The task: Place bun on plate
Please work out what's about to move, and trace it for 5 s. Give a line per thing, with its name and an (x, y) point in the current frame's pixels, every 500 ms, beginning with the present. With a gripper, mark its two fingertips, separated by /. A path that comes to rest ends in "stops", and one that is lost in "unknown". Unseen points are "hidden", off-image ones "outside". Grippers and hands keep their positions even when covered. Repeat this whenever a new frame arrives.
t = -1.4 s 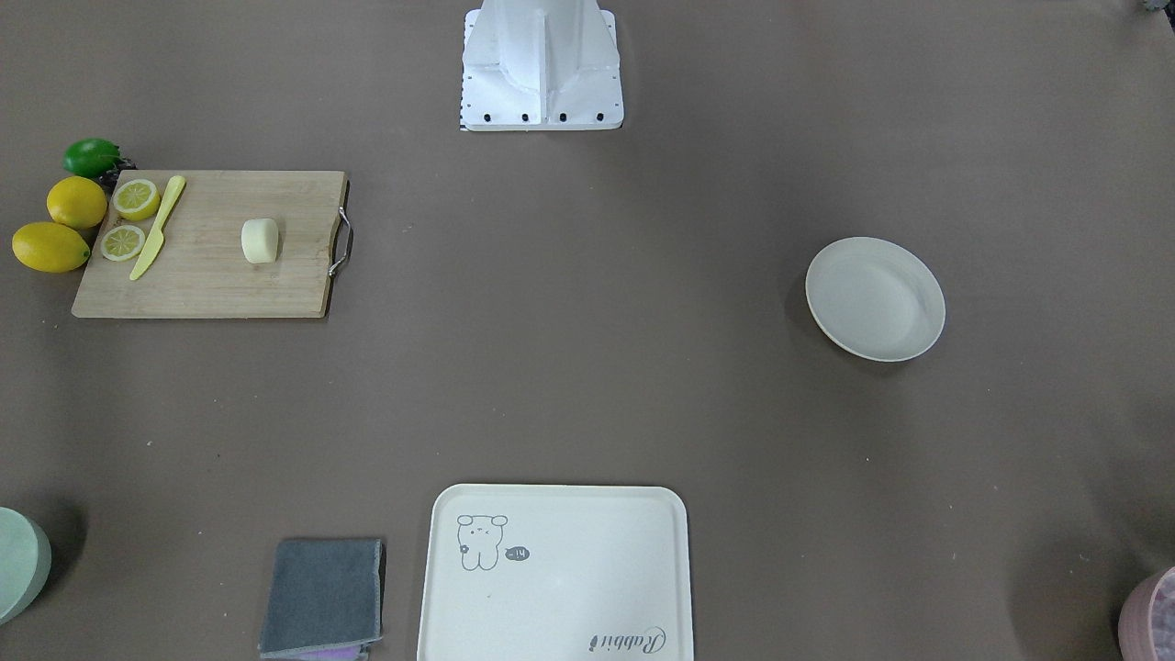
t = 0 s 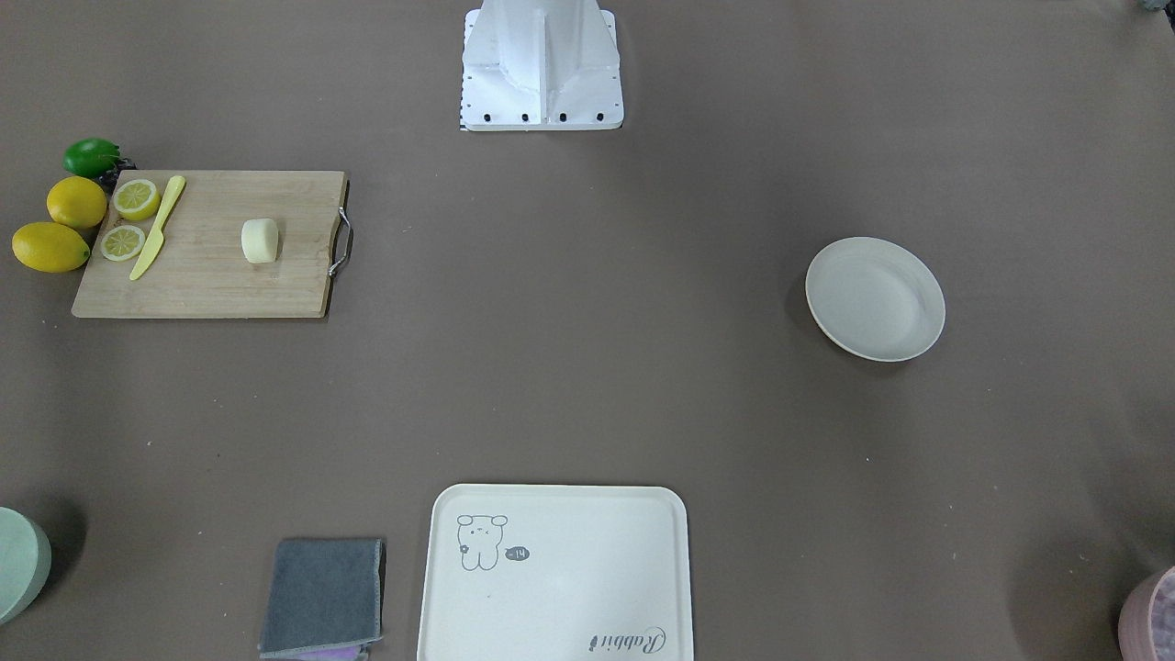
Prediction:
round white plate: (876, 299) (876, 299) (876, 299) (876, 299) (876, 299) (876, 299) (875, 299) (871, 297) (860, 297) (796, 307) (732, 317)
robot's left gripper: outside outside outside (1131, 372)/(1059, 340) (1028, 363)/(967, 328) (985, 355)/(930, 321) (961, 352)/(914, 323) (940, 349)/(904, 324) (922, 342)/(919, 340) (928, 345)/(925, 343) (861, 353)/(859, 351)

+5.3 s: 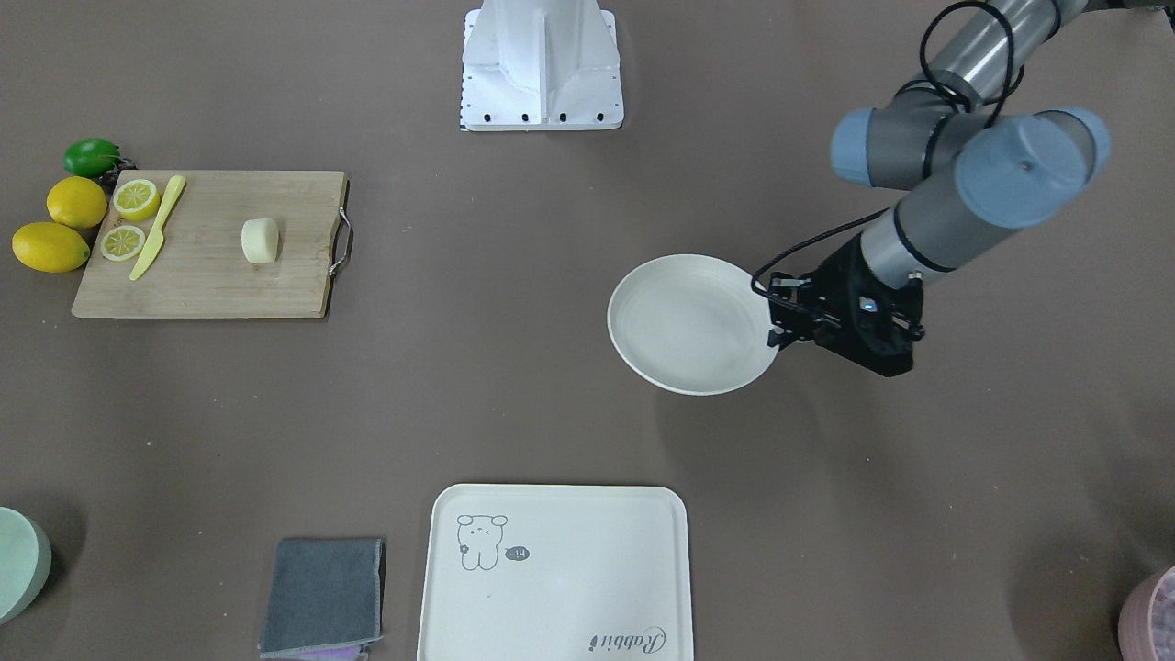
round white plate: (694, 323) (623, 299) (559, 277) (553, 274) (546, 271) stops
robot's left gripper: (778, 342)/(775, 340) (668, 315)/(665, 313) (620, 287)/(618, 286) (609, 278)/(598, 273) (669, 310)/(611, 283) (880, 388)/(807, 356) (1073, 428)/(994, 400) (1123, 415)/(1043, 389) (1147, 407)/(1066, 381) (1160, 402)/(1078, 379) (1162, 401)/(1079, 377)
robot's right gripper: outside outside outside outside outside (27, 342)/outside (159, 303)/(76, 319) (216, 245)/(140, 258) (268, 228)/(198, 237) (288, 224)/(220, 235) (292, 223)/(229, 234)

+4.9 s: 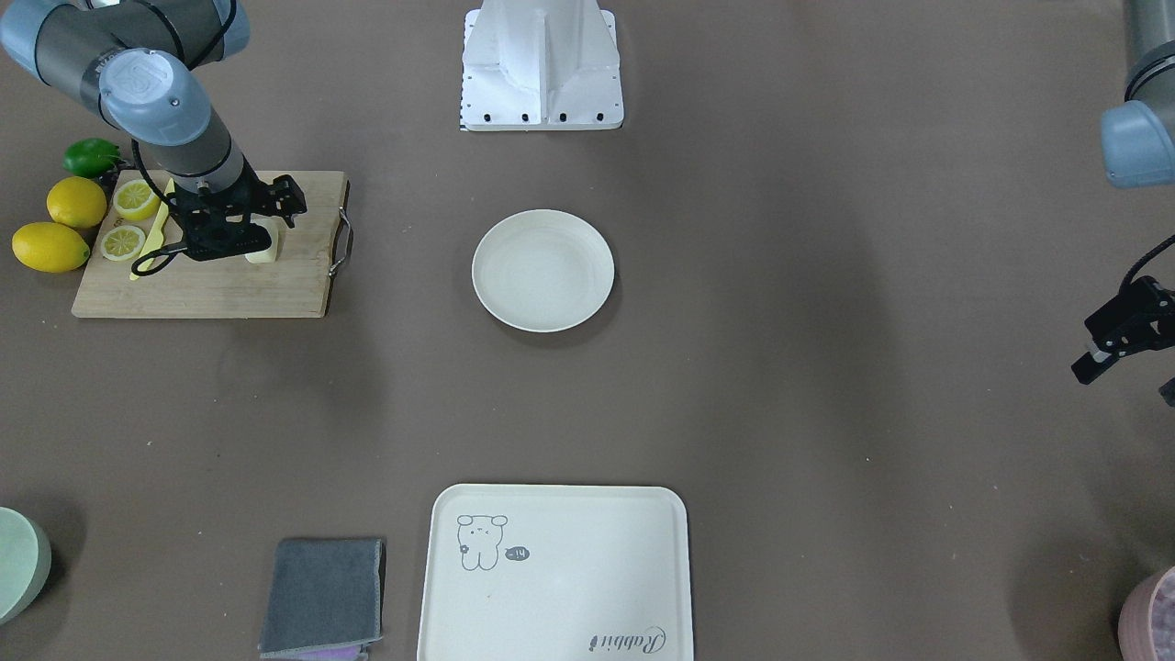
pale steamed bun: (261, 241) (259, 241) (258, 242) (267, 245) (317, 250) (436, 241) (497, 237) (539, 244) stops
robot's left gripper: (1162, 402)/(1080, 378) (1160, 397)/(1078, 373) (1165, 396)/(1081, 371) (1166, 393)/(1083, 367) (1158, 389)/(1075, 362) (1154, 389)/(1071, 361) (1154, 388)/(1073, 360) (1156, 388)/(1076, 359) (1160, 386)/(1080, 356) outside/(1118, 360) outside
robot's right gripper: (292, 223)/(227, 234) (288, 224)/(230, 235) (275, 227)/(244, 235) (257, 230)/(248, 233) (323, 241)/(315, 244) (453, 234)/(447, 238) (511, 232)/(506, 235) (539, 235)/(533, 240) (561, 217)/(529, 243) (539, 219)/(485, 260) (416, 290)/(344, 326)

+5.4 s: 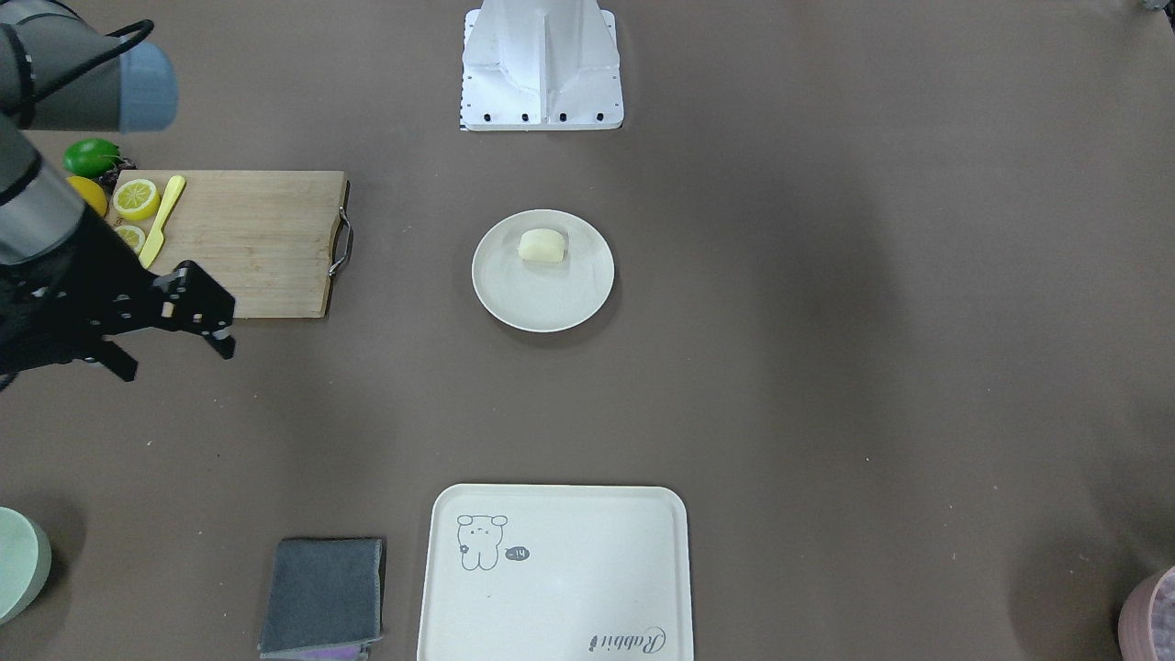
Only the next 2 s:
robot's right gripper: (238, 352)/(148, 373) (76, 378)/outside outside outside outside

